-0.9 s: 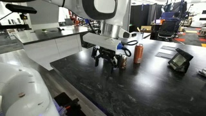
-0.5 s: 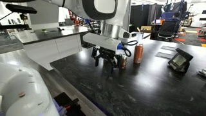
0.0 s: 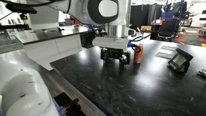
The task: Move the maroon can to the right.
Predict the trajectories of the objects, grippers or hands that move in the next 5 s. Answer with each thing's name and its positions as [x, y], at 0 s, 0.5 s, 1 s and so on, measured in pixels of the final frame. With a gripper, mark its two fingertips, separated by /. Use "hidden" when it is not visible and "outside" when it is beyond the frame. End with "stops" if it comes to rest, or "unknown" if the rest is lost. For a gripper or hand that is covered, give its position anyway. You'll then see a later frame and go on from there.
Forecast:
maroon soda can: [123, 62] [123, 62] [123, 62] [123, 62] [123, 62] [124, 62] [125, 62] [127, 62] [132, 64] [140, 71] [150, 82]
gripper: [123, 70]/[108, 67] [133, 65]/[119, 64] [131, 61]/[118, 58] [127, 59]/[115, 57] [129, 59]/[118, 58] [130, 59]/[118, 58] [129, 62]/[122, 61] [129, 62]/[122, 61] [135, 63]/[127, 62] [147, 73]/[136, 71] [157, 85]/[145, 82]

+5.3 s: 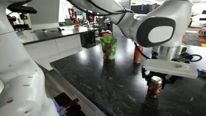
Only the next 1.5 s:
gripper: [161, 88]/[148, 85] [168, 86]/[149, 83] [169, 83]/[148, 81] [165, 75]/[144, 74]

